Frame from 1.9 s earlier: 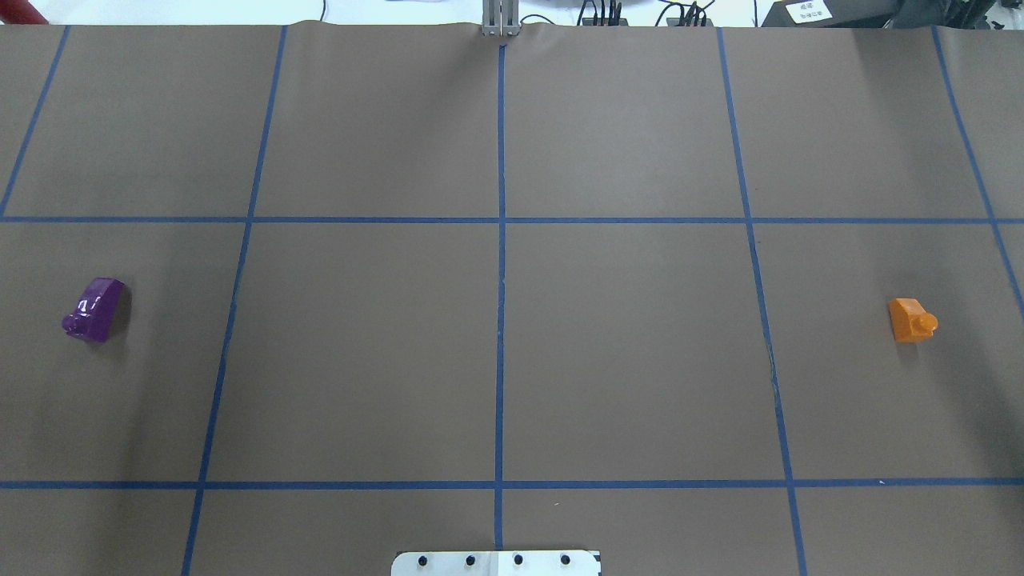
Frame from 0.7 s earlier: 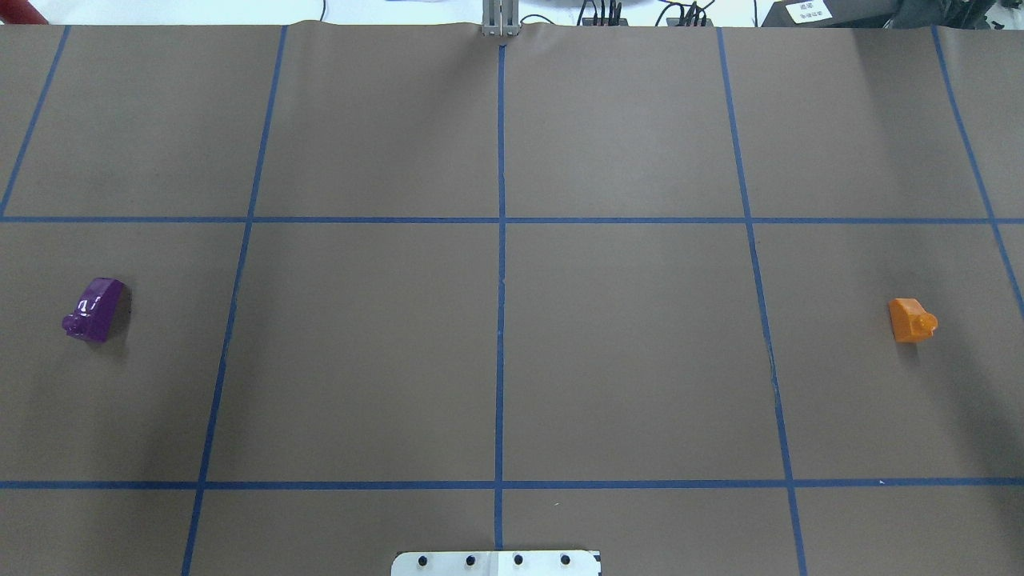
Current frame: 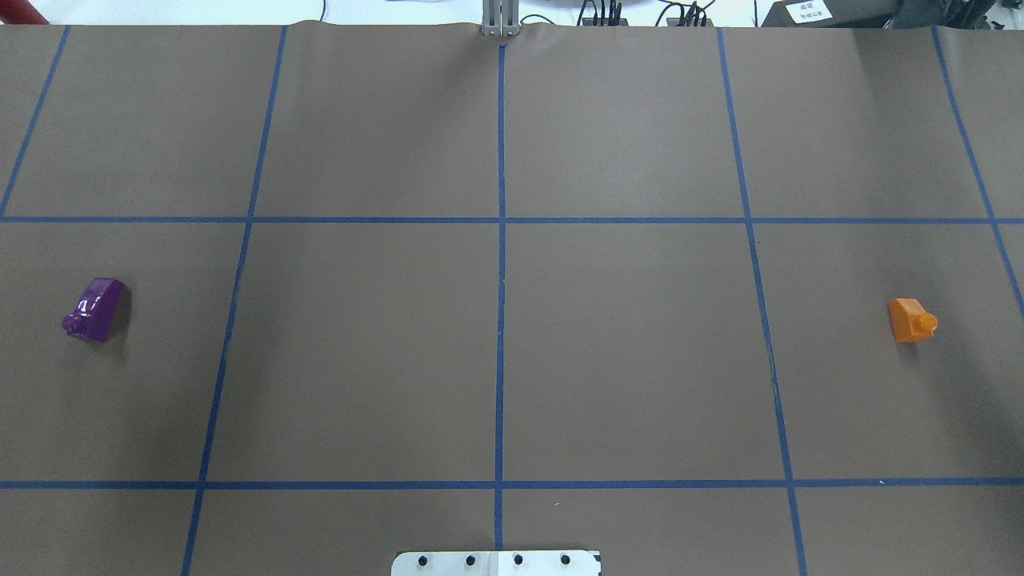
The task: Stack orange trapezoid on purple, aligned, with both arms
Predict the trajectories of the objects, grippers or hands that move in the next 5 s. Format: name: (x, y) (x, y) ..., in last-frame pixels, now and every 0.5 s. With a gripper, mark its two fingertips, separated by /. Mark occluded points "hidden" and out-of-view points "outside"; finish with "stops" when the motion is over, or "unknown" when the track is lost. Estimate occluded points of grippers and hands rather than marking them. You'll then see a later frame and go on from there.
purple trapezoid block: (94, 309) (94, 309) (94, 309) (94, 309) (94, 309) (108, 301) (122, 293) (226, 285) (386, 301) (465, 320) (488, 336)
robot's left gripper: outside outside outside (39, 296)/(94, 302) (74, 316)/(113, 320) (85, 321)/(107, 324) (100, 310)/(121, 312) (205, 289)/(229, 291) (373, 310)/(396, 311) (462, 329)/(485, 330) (477, 346)/(500, 348)
robot's right gripper: outside outside (1001, 198)/outside stops

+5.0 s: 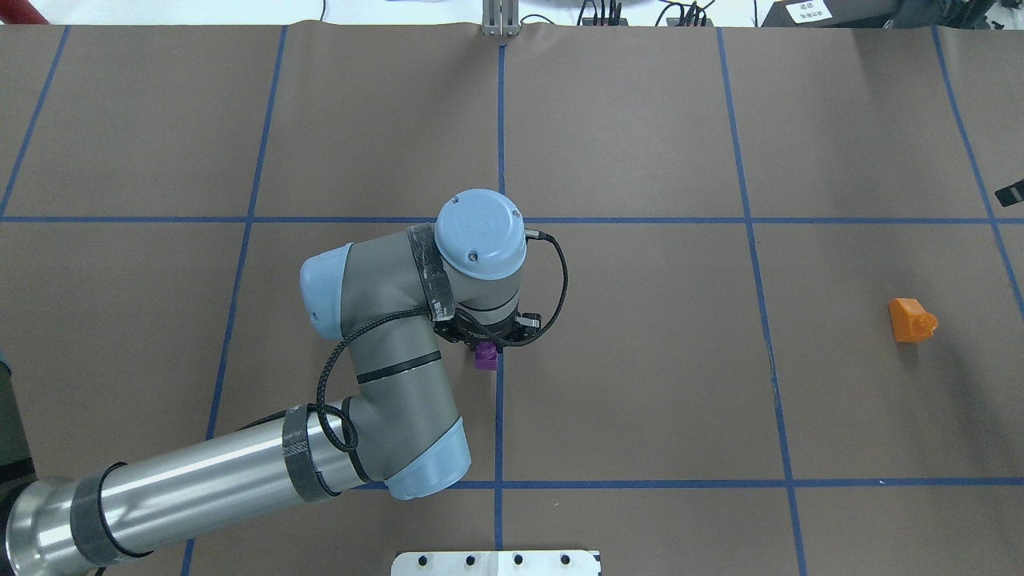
robot's left gripper: (477, 346)/(500, 348) (487, 354)/(509, 356) (494, 357)/(517, 359) (492, 356)/(514, 358) (491, 357)/(514, 359) (490, 358)/(514, 360) (481, 357)/(523, 360) (460, 333)/(524, 338) (309, 294)/(377, 312) (147, 225)/(212, 254) (103, 208)/(167, 240)
robot's right gripper: (997, 200)/outside (997, 199)/outside (997, 200)/outside (997, 199)/outside (997, 199)/outside (997, 199)/outside (997, 199)/outside (989, 201)/outside (943, 222)/(999, 209) (913, 271)/(970, 264) (900, 311)/(956, 308)

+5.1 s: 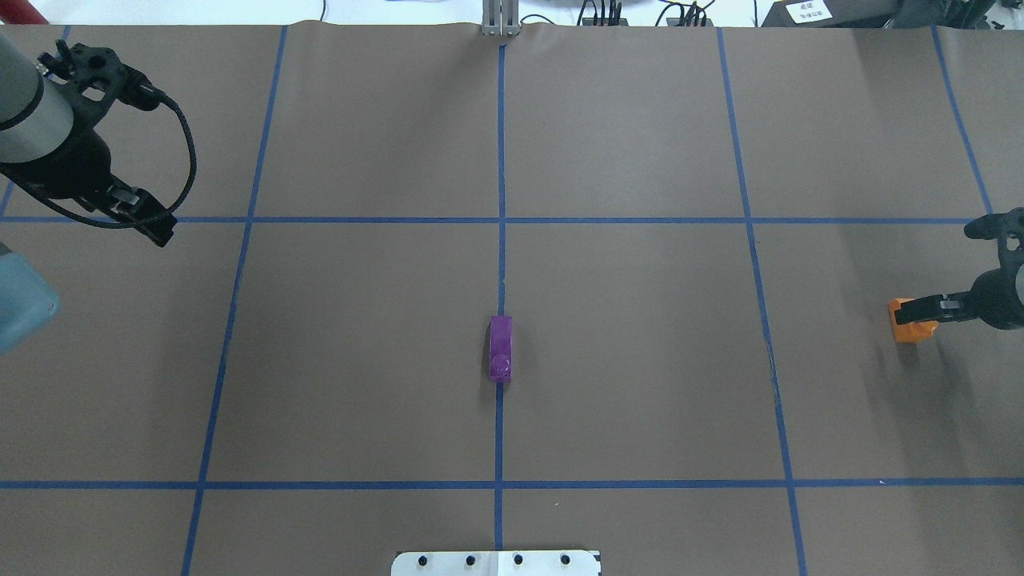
orange trapezoid block: (912, 320) (912, 320) (872, 293) (826, 262) (752, 238) (611, 278) (528, 322) (516, 333) (502, 338) stops
robot's left gripper: (101, 207)/(166, 240) (100, 208)/(165, 240) (100, 208)/(165, 240) (87, 214)/(153, 245) (7, 197)/(77, 228) outside outside outside outside outside outside
robot's right gripper: (896, 318)/(951, 314) (887, 332)/(930, 327) (884, 326)/(904, 324) (833, 286)/(852, 284) (741, 249)/(764, 248) (590, 287)/(615, 287) (512, 329)/(536, 329) (502, 349)/(526, 348) (488, 349)/(512, 348) stops

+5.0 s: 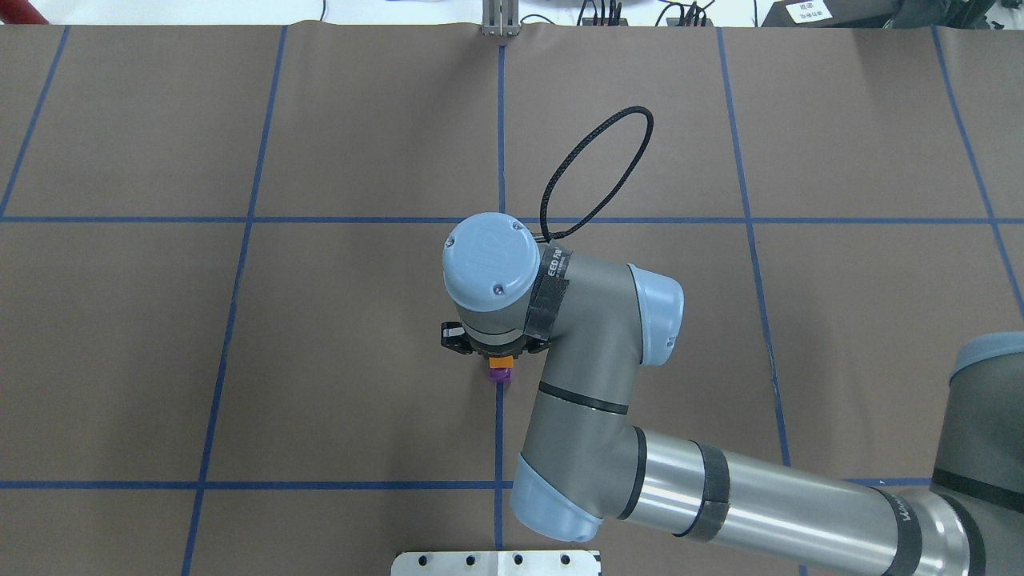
robot's right gripper: (486, 354)/(510, 354) (485, 355)/(508, 354) (483, 333)/(507, 334) (476, 330)/(500, 332) (485, 335)/(509, 336) (482, 346)/(506, 347) (483, 356)/(507, 356) stops

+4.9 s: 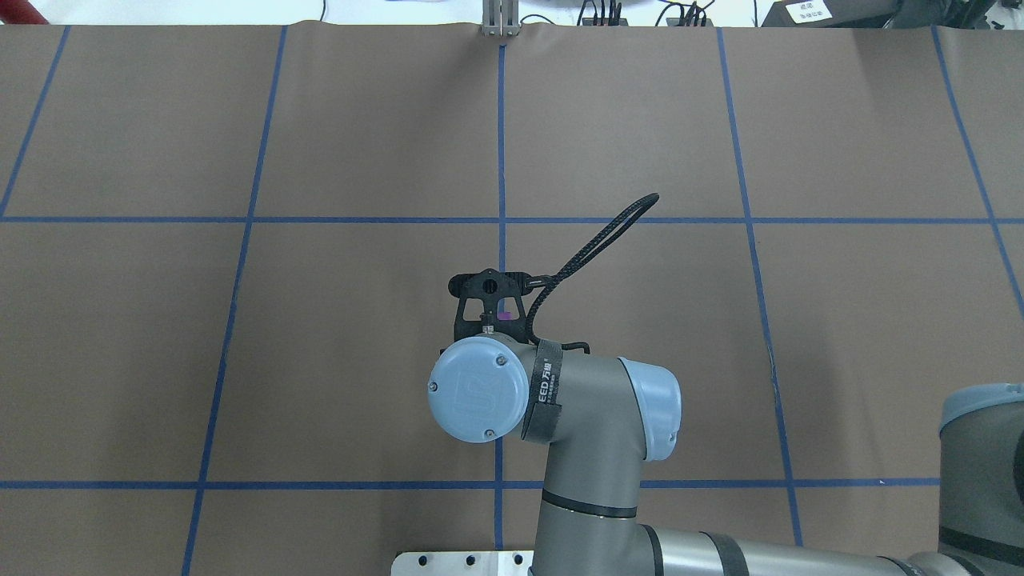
robot's right gripper: (488, 354)/(512, 353) (490, 355)/(513, 354) (494, 358)/(517, 357) (494, 365)/(518, 363) (494, 367)/(520, 364) (474, 360)/(536, 354) (484, 315)/(550, 311) (625, 216)/(692, 210) (892, 173)/(954, 152) outside outside

